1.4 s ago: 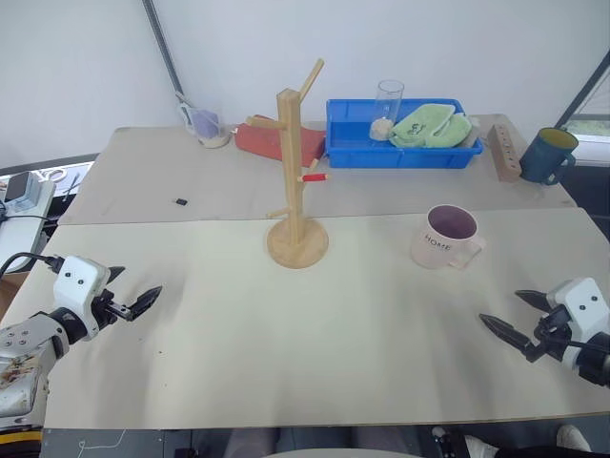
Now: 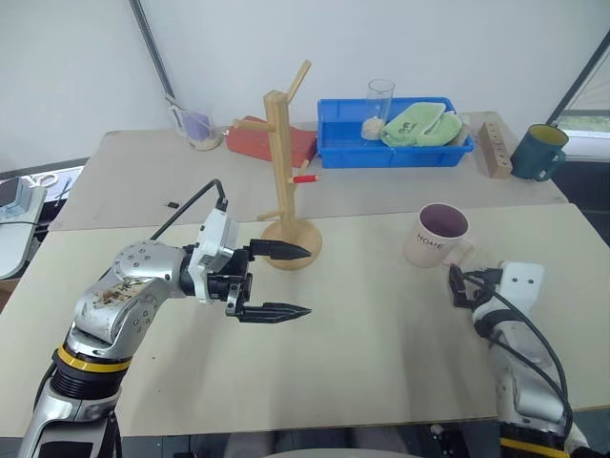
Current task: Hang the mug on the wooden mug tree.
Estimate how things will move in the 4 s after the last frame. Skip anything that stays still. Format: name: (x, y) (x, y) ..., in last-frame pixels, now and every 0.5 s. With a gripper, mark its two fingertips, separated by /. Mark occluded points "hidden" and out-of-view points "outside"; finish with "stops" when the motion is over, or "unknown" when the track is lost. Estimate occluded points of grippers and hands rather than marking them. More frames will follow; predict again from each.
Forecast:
pink HOME mug: (437, 236) (437, 236) (432, 246) (374, 221) (341, 212) (322, 208) (310, 209) (302, 212) (299, 213)
left gripper: (311, 254)/(312, 310) (309, 252)/(311, 306) (296, 246)/(302, 298) (254, 238)/(267, 282) (249, 223)/(266, 267) (251, 202)/(271, 245) (253, 186)/(275, 229) (244, 188)/(269, 228) (226, 193)/(254, 229)
right gripper: (454, 265)/(499, 264) (457, 250)/(476, 250) (455, 252)/(465, 248) (388, 194)/(393, 188) (344, 175)/(346, 167) (323, 172)/(325, 165) (311, 177)/(311, 152) (335, 172)/(333, 128) (363, 177)/(366, 131)

